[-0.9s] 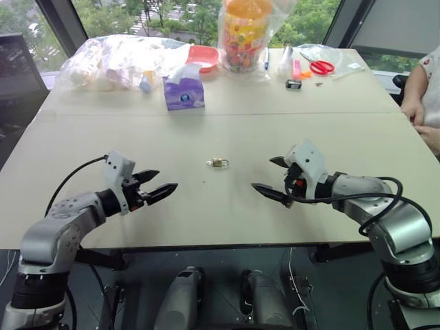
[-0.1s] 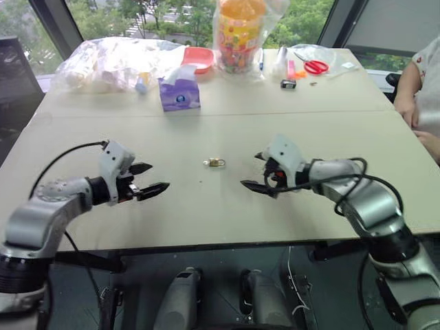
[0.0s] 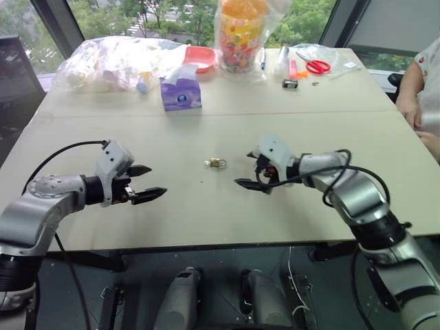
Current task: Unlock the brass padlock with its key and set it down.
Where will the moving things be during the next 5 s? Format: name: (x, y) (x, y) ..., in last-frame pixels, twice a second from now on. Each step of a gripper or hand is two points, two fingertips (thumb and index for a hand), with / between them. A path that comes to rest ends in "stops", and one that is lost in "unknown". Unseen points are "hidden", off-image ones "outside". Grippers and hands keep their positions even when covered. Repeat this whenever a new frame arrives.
brass padlock: (217, 163) (214, 162) (211, 162) (208, 136) (204, 122) (204, 120) (208, 126) (209, 127) (204, 124) stops
small silver key: (208, 163) (204, 163) (201, 162) (196, 136) (191, 121) (191, 119) (195, 124) (196, 126) (191, 124) stops
left gripper: (152, 169)/(167, 190) (151, 171)/(168, 191) (152, 171)/(169, 190) (164, 138)/(178, 149) (182, 119)/(187, 123) (189, 118)/(191, 120) (193, 123)/(195, 126) (196, 124)/(200, 129) (197, 120)/(205, 129) (197, 120)/(205, 128) (198, 118)/(204, 124)
right gripper: (246, 155)/(234, 180) (224, 154)/(215, 177) (208, 158)/(203, 169) (201, 130)/(199, 141) (196, 113)/(194, 126) (196, 111)/(194, 124) (200, 117)/(199, 130) (201, 119)/(200, 133) (198, 118)/(198, 133) (208, 110)/(203, 130) (228, 97)/(213, 125)
human hand on the left: (418, 127)/(412, 129) (416, 126)/(410, 129) (415, 122)/(408, 127) (417, 120)/(409, 127) (416, 120)/(407, 127) stops
human hand on the right: (415, 132)/(419, 139) (411, 131)/(415, 136) (408, 128)/(412, 135) (409, 128)/(412, 135) (407, 127)/(411, 134) stops

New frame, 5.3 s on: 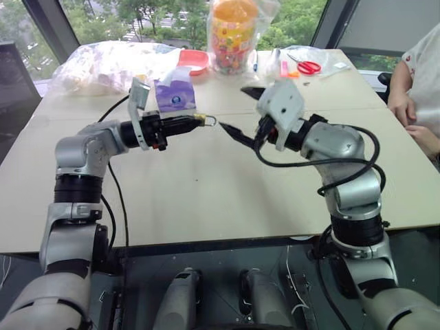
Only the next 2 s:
brass padlock: (204, 120) (208, 121) (212, 127) (226, 147) (247, 165)
small silver key: (190, 120) (195, 120) (199, 124) (216, 145) (239, 162)
left gripper: (198, 118)/(203, 122) (202, 118)/(207, 122) (207, 122)/(212, 127) (222, 143)/(227, 146) (245, 160)/(248, 163)
right gripper: (240, 89)/(219, 122) (241, 86)/(218, 117) (246, 98)/(225, 128) (274, 138)/(255, 162) (269, 161)/(250, 181)
human hand on the left: (413, 119)/(406, 126) (415, 119)/(407, 126) (417, 121)/(410, 128) (423, 124)/(416, 131) (424, 124)/(417, 131)
human hand on the right: (405, 127)/(409, 133) (407, 128)/(411, 134) (410, 129)/(413, 136) (416, 133)/(420, 139) (416, 132)/(420, 139)

